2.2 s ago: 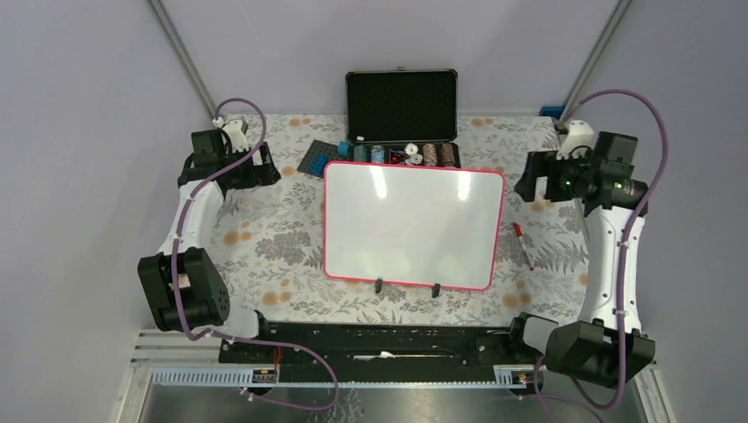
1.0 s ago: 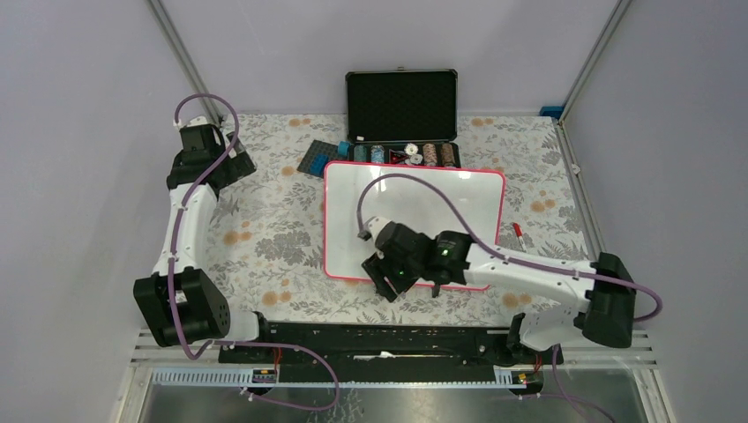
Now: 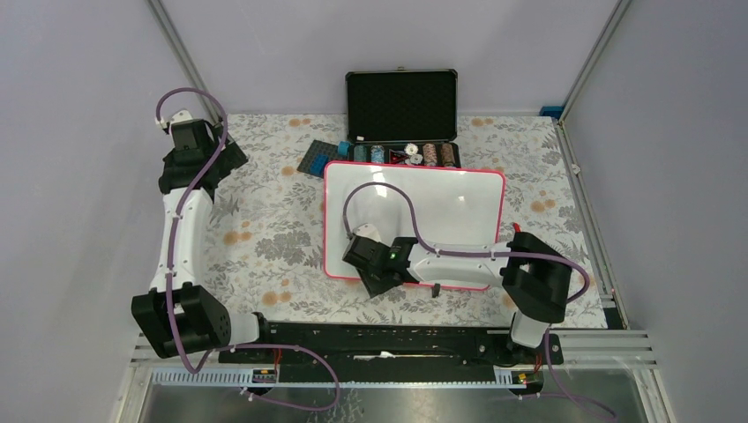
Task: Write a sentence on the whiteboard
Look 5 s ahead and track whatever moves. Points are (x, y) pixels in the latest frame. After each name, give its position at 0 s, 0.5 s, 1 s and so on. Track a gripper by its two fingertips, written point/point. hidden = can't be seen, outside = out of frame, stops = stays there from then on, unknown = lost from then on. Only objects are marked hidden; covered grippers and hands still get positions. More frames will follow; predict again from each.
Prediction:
red-framed whiteboard: (414, 226) (414, 224) (412, 224) (400, 220) (390, 219) (378, 225) (359, 232) (356, 227) stops
robot's left gripper: (205, 178)/(237, 157) (204, 177)/(235, 155) (204, 176)/(235, 155) (206, 173)/(237, 152) (211, 168)/(242, 149) (213, 167)/(244, 148) (214, 167)/(245, 148) (216, 166)/(248, 148) (217, 165)/(250, 149) (218, 139)/(256, 135) (262, 147)/(297, 155)
robot's right gripper: (373, 288)/(383, 282) (375, 281)/(382, 278) (376, 282)/(380, 279) (375, 283)/(379, 279) (368, 284)/(371, 280) (368, 292)/(370, 287) (374, 299)/(374, 294) (378, 289)/(379, 284) (372, 291)/(378, 260) (428, 244)/(442, 220) (514, 234)/(535, 228)

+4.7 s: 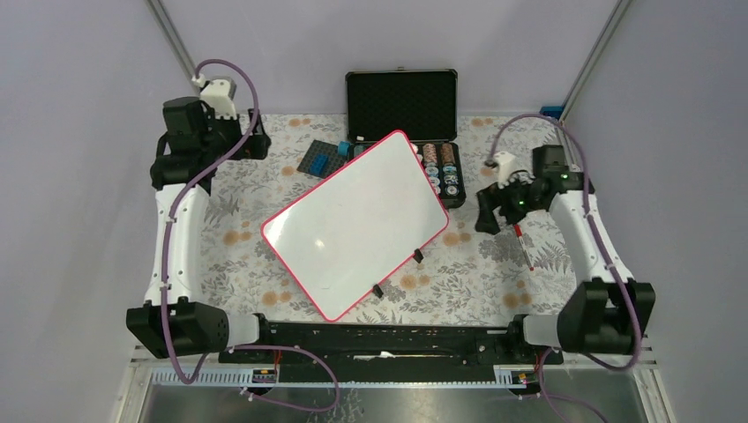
white marker pen: (524, 247) (524, 247) (524, 247) (521, 243) (474, 195) (438, 239) (435, 244) (437, 254) (430, 237) (421, 216) (416, 210)
red marker cap: (517, 229) (517, 229) (517, 229) (511, 224) (462, 177) (424, 222) hidden hidden hidden hidden hidden
robot's left gripper: (233, 138)/(270, 140) (268, 158)/(301, 166) (268, 157)/(301, 166) (276, 153)/(310, 163) (335, 132)/(359, 164) (393, 190)/(387, 231) (407, 223)/(394, 254) (404, 249)/(401, 255) (388, 236)/(388, 241) (389, 220)/(390, 224) (395, 221)/(396, 225)
robot's right gripper: (477, 228)/(498, 214) (517, 240)/(535, 235) (522, 247)/(530, 245) (521, 240)/(521, 240) (473, 191)/(474, 190) (429, 243)/(429, 243) (420, 263)/(420, 263) (417, 268)/(418, 267) (416, 251)/(424, 233) (415, 215)/(418, 208) (411, 212)/(412, 210)

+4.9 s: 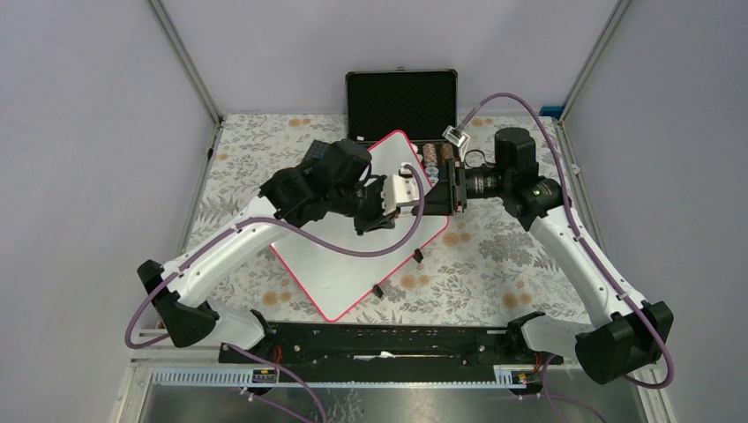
white marker pen: (417, 209) (414, 213) (413, 216) (425, 202) (439, 186) (438, 192) (426, 202) (420, 204) (412, 199) (397, 188) (368, 193)
red marker cap: hidden (396, 215) hidden hidden (363, 215) hidden hidden hidden hidden (258, 233) (258, 233)
robot's left gripper: (394, 221)/(395, 225) (395, 223)/(395, 227) (394, 226)/(394, 230) (397, 220)/(398, 224) (358, 217)/(359, 220) (242, 156)/(245, 157) (250, 231)/(253, 231) (252, 238)/(259, 238) (251, 238)/(266, 238) (233, 183)/(262, 186) (267, 192)/(283, 194)
robot's right gripper: (411, 211)/(414, 208) (409, 216)/(410, 215) (410, 220)/(410, 219) (415, 213)/(416, 213) (444, 187)/(444, 187) (440, 193)/(441, 192) (429, 203)/(430, 202) (420, 208)/(421, 207) (414, 205)/(414, 204) (400, 189)/(401, 187) (365, 192)/(365, 190)

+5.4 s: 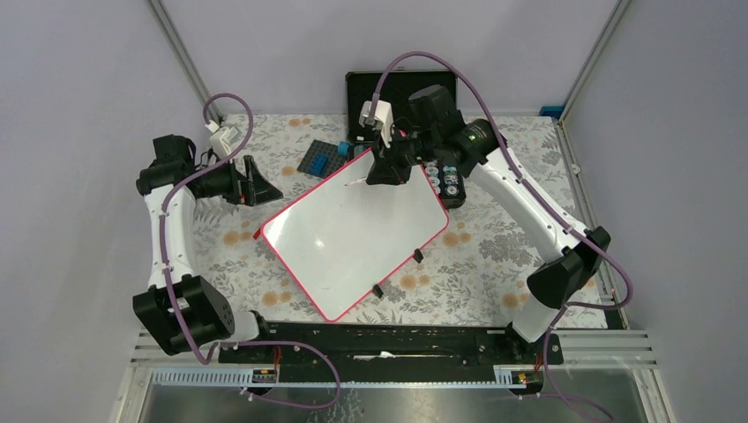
white marker pen: (367, 179) (358, 179) (354, 192) (349, 205) (337, 208) (339, 210) (335, 209) (322, 216) (316, 217) stops
robot's left gripper: (263, 190)/(282, 193) (262, 200)/(282, 204) (263, 202)/(283, 205) (272, 211)/(283, 212) (291, 205)/(291, 206) (293, 200)/(295, 201) (270, 201)/(282, 206) (278, 208)/(281, 209) stops
robot's right gripper: (367, 180)/(368, 178) (357, 173)/(357, 171) (369, 198)/(370, 196) (352, 203)/(353, 201) (337, 207)/(337, 205) (340, 212)/(340, 210) (339, 211)/(339, 209) (319, 215)/(320, 213) (315, 217)/(315, 215) stops

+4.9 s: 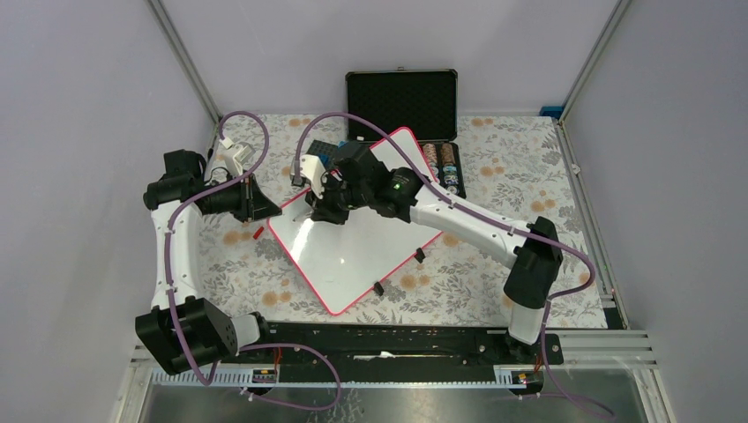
white marker pen: (313, 213) (311, 213) (309, 223) (316, 234) (322, 229) (325, 221) (324, 215) (324, 215) (325, 223) (328, 220) (331, 212)
robot's right gripper: (313, 216)/(313, 214) (310, 216)/(310, 214) (306, 228)/(306, 226) (316, 239)/(316, 237) (324, 232)/(324, 230) (327, 220)/(328, 218) (324, 216)/(324, 214) (323, 218)/(323, 216) (323, 225)/(324, 223) (331, 229)/(331, 227) (329, 215)/(330, 213)

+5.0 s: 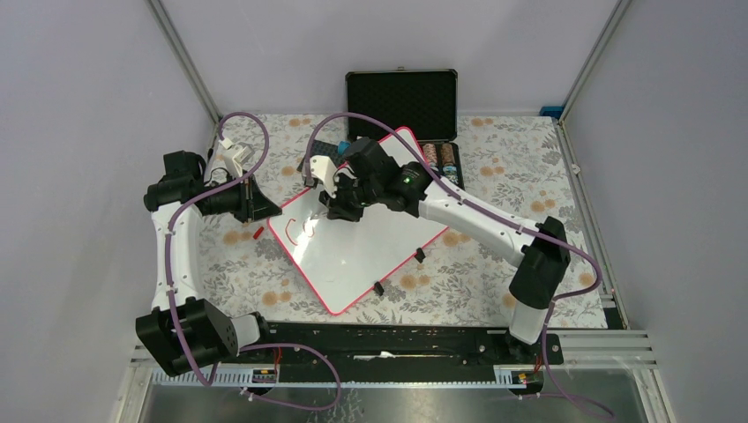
white marker pen: (331, 211) (326, 213) (326, 222) (336, 215) (346, 207) (353, 204) (354, 210) (342, 215) (336, 213) stops
robot's right gripper: (329, 214)/(329, 212) (326, 215)/(326, 214) (325, 226)/(325, 224) (349, 209)/(349, 207) (352, 211)/(353, 210) (355, 201)/(355, 200) (357, 212)/(357, 210) (342, 217)/(342, 215) (335, 215)/(335, 214) stops

